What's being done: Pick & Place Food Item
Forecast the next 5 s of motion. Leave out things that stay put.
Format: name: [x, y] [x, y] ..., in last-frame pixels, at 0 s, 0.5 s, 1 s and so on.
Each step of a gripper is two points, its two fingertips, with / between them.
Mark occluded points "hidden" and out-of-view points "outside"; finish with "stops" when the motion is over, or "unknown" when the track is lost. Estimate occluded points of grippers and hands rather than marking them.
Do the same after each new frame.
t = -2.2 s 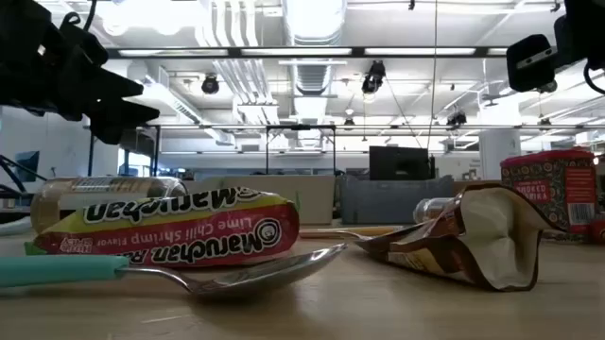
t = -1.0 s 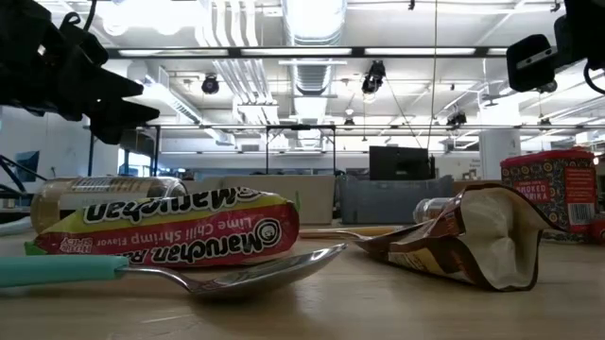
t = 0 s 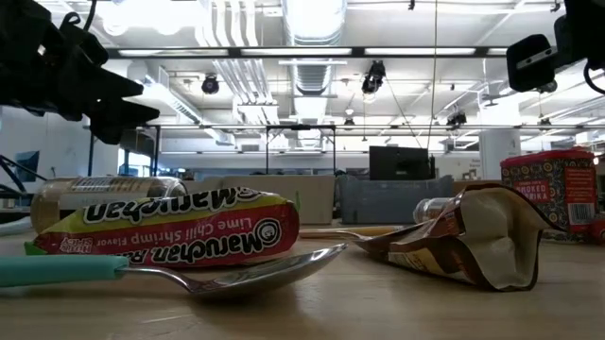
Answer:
robot's left gripper: [158, 115]/[141, 93] [158, 115]/[141, 93] [158, 109]/[146, 74] [158, 111]/[147, 75] [155, 68]/[139, 23] [187, 44]/outside [198, 37]/outside [199, 52]/[197, 28] [202, 42]/[198, 25] [200, 54]/[197, 37] [199, 57]/[196, 39]
robot's right gripper: outside outside outside outside outside [490, 41]/[489, 43] [494, 53]/[495, 55] [490, 92]/[491, 93] [539, 139]/[541, 140] [511, 128]/[540, 140] [508, 141]/[551, 152]

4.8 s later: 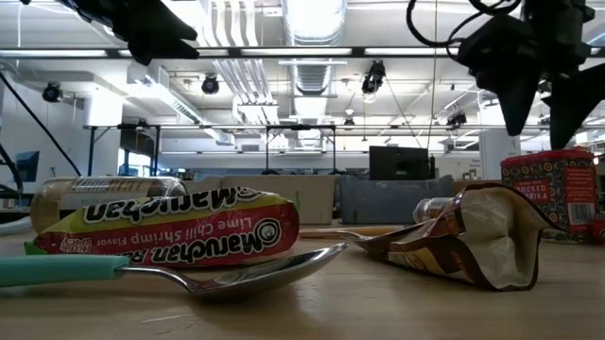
red smoked paprika tin: [548, 195] [548, 195] [553, 195] [555, 195] [527, 170] [491, 139] [445, 115] [361, 125] [322, 141] [310, 156] [306, 166]
robot's left gripper: [199, 56]/[197, 38] [197, 60]/[194, 43] [196, 63]/[193, 46] [196, 62]/[193, 46] [196, 62]/[193, 46] [196, 62]/[193, 46] [199, 55]/[198, 36] [199, 56]/[199, 36] [195, 64]/[195, 47] [193, 67]/[193, 52] [194, 66]/[193, 52]
robot's right gripper: [517, 139]/[560, 150] [505, 153]/[545, 158] [524, 173]/[562, 172] [522, 178]/[562, 177] [544, 187]/[582, 185] [550, 176]/[577, 174] [425, 98]/[443, 104] [354, 118]/[367, 123] [318, 133]/[324, 134] [313, 150]/[313, 152] [308, 158]/[308, 160]

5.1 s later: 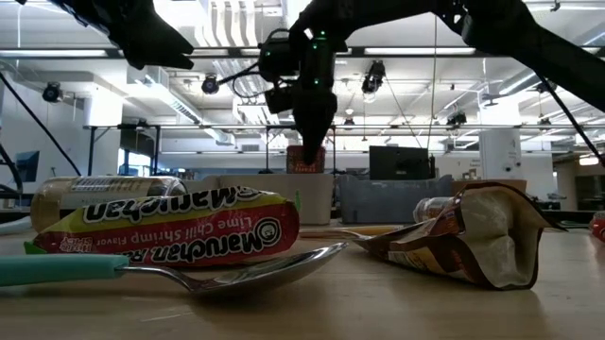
robot's left gripper: [194, 66]/[193, 52] [193, 67]/[192, 53] [193, 67]/[192, 53] [193, 67]/[192, 53] [193, 67]/[192, 54] [193, 68]/[191, 54] [194, 71]/[195, 57] [203, 84]/[209, 69] [209, 81]/[213, 64] stops
robot's right gripper: [309, 164]/[309, 165] [315, 179]/[314, 180] [316, 190]/[316, 191] [316, 190]/[317, 192] [316, 190]/[318, 192] [319, 163]/[321, 168] [340, 106]/[355, 119] [421, 97]/[437, 105] [502, 146]/[514, 154] [580, 202]/[578, 198] [568, 218]/[567, 212]

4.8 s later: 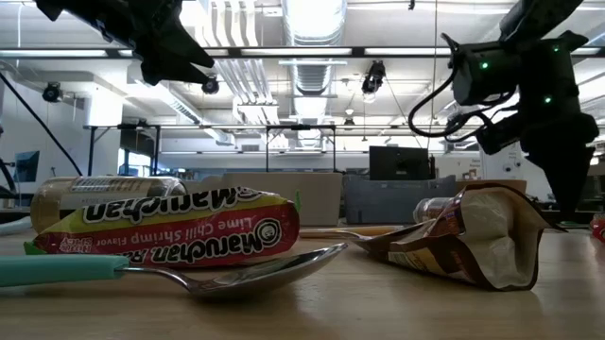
thin all-metal spoon: [570, 227] [570, 227] [570, 227] [570, 227] [570, 227] [553, 203] [505, 149] [461, 148] [419, 162] [393, 172] [393, 178]
robot's right gripper: [573, 216]/[571, 210] [590, 231]/[587, 222] [581, 237]/[581, 232] [577, 236]/[578, 235] [575, 235]/[575, 235] [550, 207]/[551, 207] [487, 147]/[487, 147] [425, 130]/[425, 130] [394, 163]/[393, 163] [389, 177]/[388, 177] [388, 184]/[388, 184]

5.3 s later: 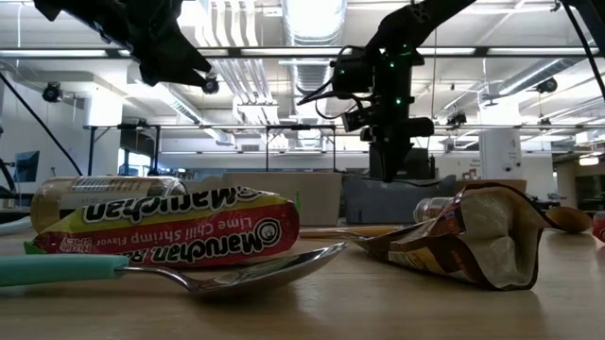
thin all-metal spoon: [392, 181] [400, 188] [400, 187] [399, 187] [402, 188] [405, 189] [407, 189] [409, 189] [409, 189] [408, 189] [414, 188]
gray plastic bin: [398, 199] [408, 198] [409, 198] [409, 198] [410, 198] [413, 198] [416, 198] [419, 198] [420, 198] [420, 198] [425, 198]
brown bin: [488, 201] [498, 201] [499, 201] [499, 201] [499, 201] [500, 201] [502, 201] stops
robot's right gripper: [390, 187]/[390, 187] [395, 192]/[395, 192] [394, 192]/[394, 192] [387, 192]/[387, 192] [394, 197]/[394, 197] [402, 200]/[402, 200] [403, 200]/[403, 200] [404, 198]/[404, 198] [403, 197]/[402, 198] [397, 200]/[397, 200] [405, 202]/[405, 202]

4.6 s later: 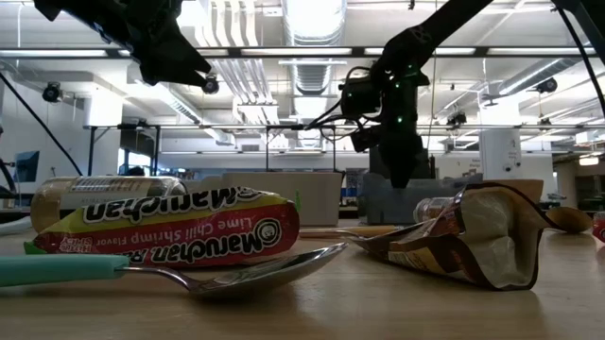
robot's right gripper: [397, 200]/[397, 200] [405, 203]/[405, 203] [408, 218]/[408, 218] [404, 219]/[404, 219] [406, 222]/[406, 222] [404, 222]/[405, 222] [399, 212]/[402, 211] [396, 185]/[400, 185] [418, 142]/[425, 145] [477, 115]/[470, 121] [538, 148]/[560, 145]

